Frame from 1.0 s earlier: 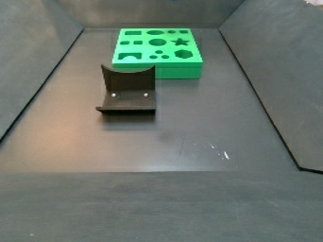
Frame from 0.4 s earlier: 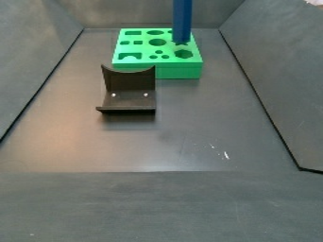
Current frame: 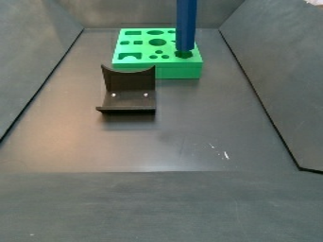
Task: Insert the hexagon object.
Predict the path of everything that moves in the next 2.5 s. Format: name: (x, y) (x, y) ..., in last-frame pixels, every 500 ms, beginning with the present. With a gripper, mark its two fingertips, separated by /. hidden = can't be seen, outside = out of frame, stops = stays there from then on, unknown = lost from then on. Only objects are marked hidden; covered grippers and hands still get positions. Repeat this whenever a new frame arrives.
blue hexagonal peg: (186, 16) (185, 23) (185, 25) (183, 29) (182, 33) (180, 39)
robot gripper: outside (174, 6)/(198, 5) (174, 9)/(198, 8) (173, 15)/(196, 14) (172, 21)/(195, 20) (170, 28)/(193, 27)

